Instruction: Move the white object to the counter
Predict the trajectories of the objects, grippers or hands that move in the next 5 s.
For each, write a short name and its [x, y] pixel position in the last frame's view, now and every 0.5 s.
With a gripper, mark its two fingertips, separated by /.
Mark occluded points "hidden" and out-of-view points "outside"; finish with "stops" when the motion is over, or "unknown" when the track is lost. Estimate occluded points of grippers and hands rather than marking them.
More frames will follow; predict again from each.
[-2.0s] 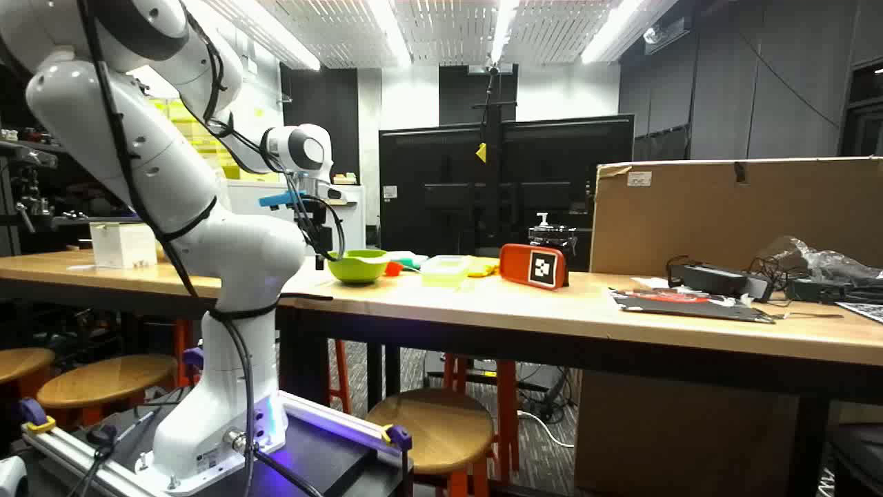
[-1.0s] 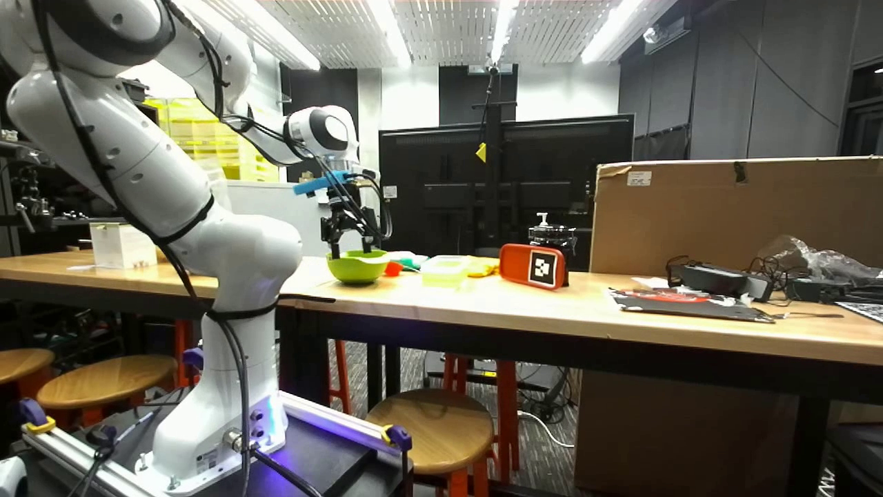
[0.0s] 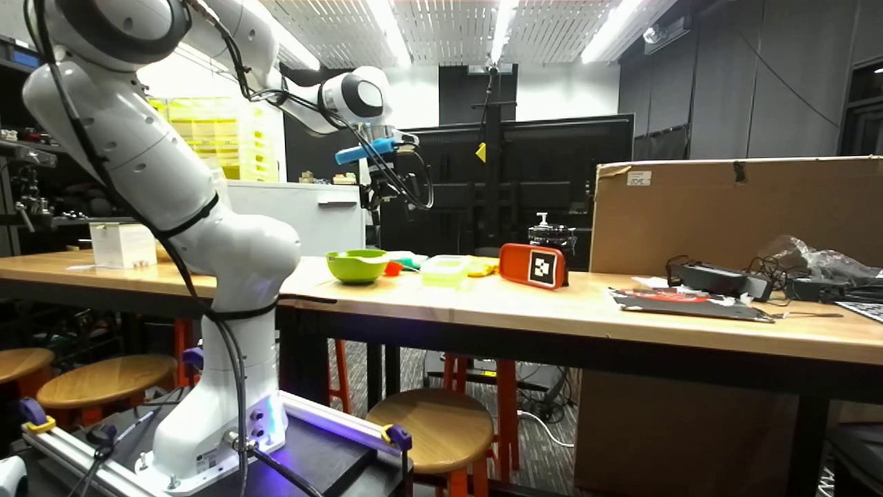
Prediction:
gripper: [410, 221]/[379, 226] [426, 214]/[398, 216] [448, 207]/[421, 208] [449, 209]/[423, 210] [454, 218]/[429, 216] [456, 230]/[431, 226] [456, 243]/[431, 238] [455, 244]/[431, 239] [449, 254]/[429, 246] [448, 263]/[429, 255] [446, 271]/[429, 262]

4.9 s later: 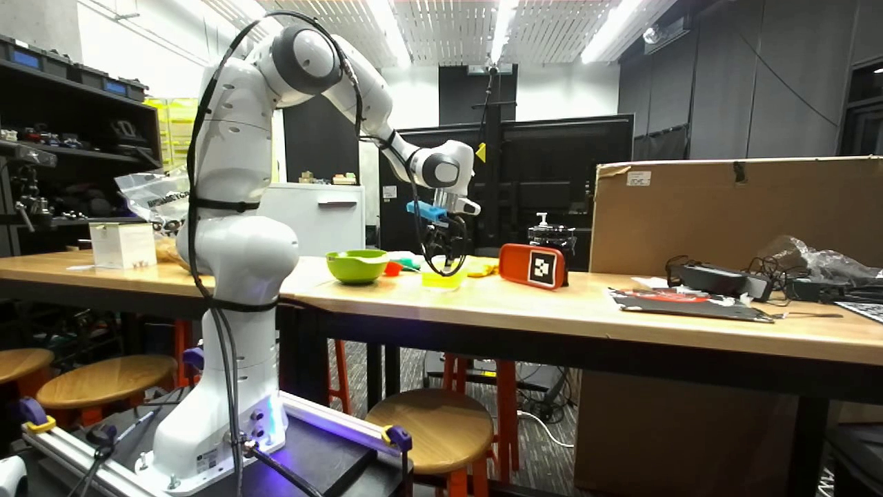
gripper: [447, 271]/[430, 261] [446, 272]/[429, 263] [450, 271]/[433, 261] [454, 266]/[436, 256] [454, 267]/[437, 258] [454, 270]/[442, 262] [452, 278]/[443, 269] stops

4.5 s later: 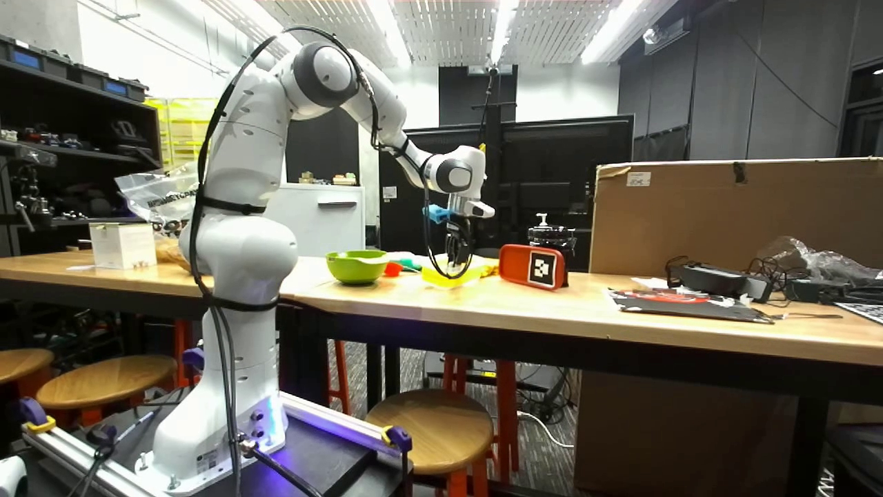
small white object: [450, 268] [449, 262] [449, 256] [450, 250] [454, 241] [466, 244] [487, 260] [495, 280] [494, 290] stops
gripper: [456, 274]/[451, 270] [455, 271]/[449, 267] [455, 260]/[449, 257] [448, 243]/[442, 240] [451, 232]/[445, 230] [474, 238]/[466, 235] [497, 255]/[487, 251] [508, 279]/[496, 272] [514, 284]/[497, 274] [517, 272]/[494, 261] [494, 255]/[469, 242]

